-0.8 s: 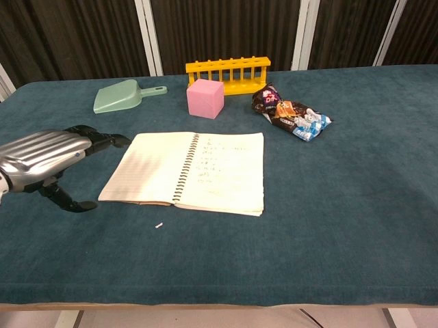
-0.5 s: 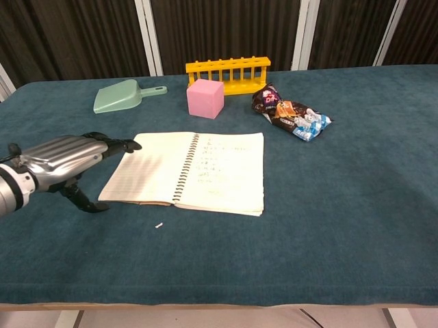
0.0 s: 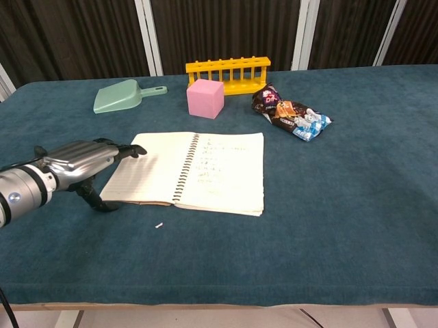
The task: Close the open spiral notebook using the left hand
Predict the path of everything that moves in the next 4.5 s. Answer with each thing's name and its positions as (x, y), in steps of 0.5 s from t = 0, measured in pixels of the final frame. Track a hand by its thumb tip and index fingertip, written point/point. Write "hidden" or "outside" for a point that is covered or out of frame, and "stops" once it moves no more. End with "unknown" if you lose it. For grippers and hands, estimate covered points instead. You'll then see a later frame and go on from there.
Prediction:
spiral notebook with tan cover: (187, 172) (190, 169) (195, 165) (201, 164) (180, 167) (185, 169) (189, 173) stops
left robot hand: (118, 206)/(146, 152) (125, 197)/(146, 156) (131, 173)/(149, 152) (144, 150)/(156, 142) (126, 141)/(138, 141) (174, 143)/(198, 130) (189, 145)/(211, 82) (173, 162)/(193, 135) outside outside

